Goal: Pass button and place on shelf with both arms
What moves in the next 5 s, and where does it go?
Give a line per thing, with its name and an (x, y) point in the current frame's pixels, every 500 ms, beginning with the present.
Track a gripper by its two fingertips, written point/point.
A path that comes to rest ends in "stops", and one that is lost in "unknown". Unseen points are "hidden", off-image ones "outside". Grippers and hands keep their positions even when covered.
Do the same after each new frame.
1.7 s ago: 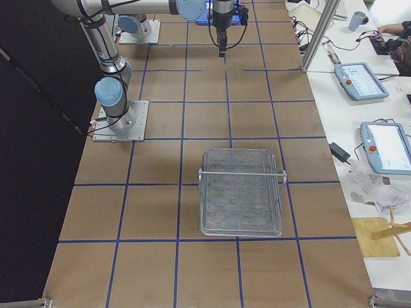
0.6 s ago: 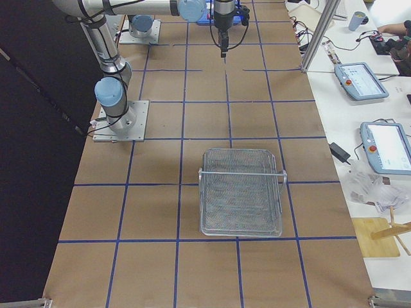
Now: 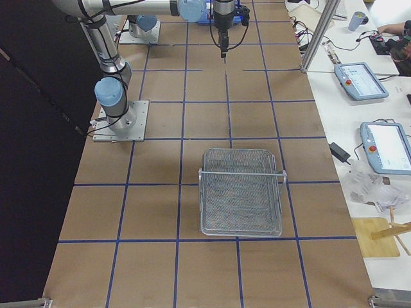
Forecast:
robot's left gripper: (214, 8)/(214, 14) (211, 12)/(211, 19) (211, 16)/(211, 19) (214, 12)/(213, 14) outside (234, 4)/(229, 6) (234, 23)/(229, 24) (230, 32)/(225, 33) (230, 36)/(225, 36) stops
robot's right gripper: (221, 45)/(223, 58) (221, 45)/(223, 58) (221, 45)/(223, 58) (221, 45)/(223, 58) (221, 45)/(223, 57) (220, 45)/(222, 58) (220, 46)/(222, 59) (219, 48)/(226, 62) (217, 47)/(227, 61) (214, 37)/(226, 50) (215, 34)/(230, 44)

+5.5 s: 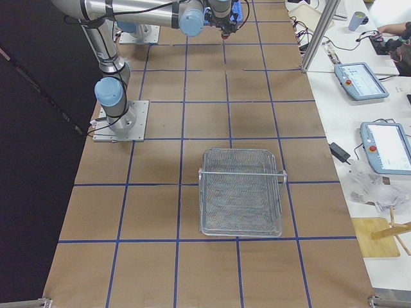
red push button with black body: (225, 34) (225, 34) (225, 34) (225, 34) (225, 34) (225, 34) (227, 41) (231, 50) (237, 70) (238, 101) (233, 131)
robot's left gripper: (229, 36)/(223, 36) (228, 35)/(223, 35) (228, 35)/(222, 35) (228, 35)/(222, 35) (228, 35)/(222, 35) (228, 35)/(222, 35) (231, 33)/(220, 34) (233, 28)/(216, 30) (231, 19)/(215, 21) (230, 1)/(215, 2) outside
robot's right gripper: (213, 25)/(229, 32) (215, 27)/(232, 29) (216, 32)/(233, 32) (217, 30)/(234, 30) (218, 32)/(235, 31) (222, 34)/(230, 34) (223, 34)/(230, 34) (226, 42)/(233, 42) (234, 69)/(242, 71) (234, 106)/(243, 109) (225, 142)/(235, 145)

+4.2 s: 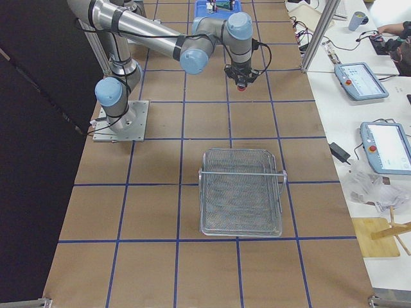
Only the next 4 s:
red push button with black body: (241, 85) (236, 115) (230, 145) (227, 154) (225, 152) stops
robot's left gripper: (231, 11)/(215, 11) outside outside outside outside outside outside stops
robot's right gripper: (237, 85)/(246, 87) (229, 124)/(239, 127) (223, 150)/(234, 153) (223, 157)/(233, 160) (217, 151)/(239, 158) (216, 120)/(239, 126) (223, 79)/(242, 88) (225, 45)/(237, 57) (229, 43)/(231, 57)

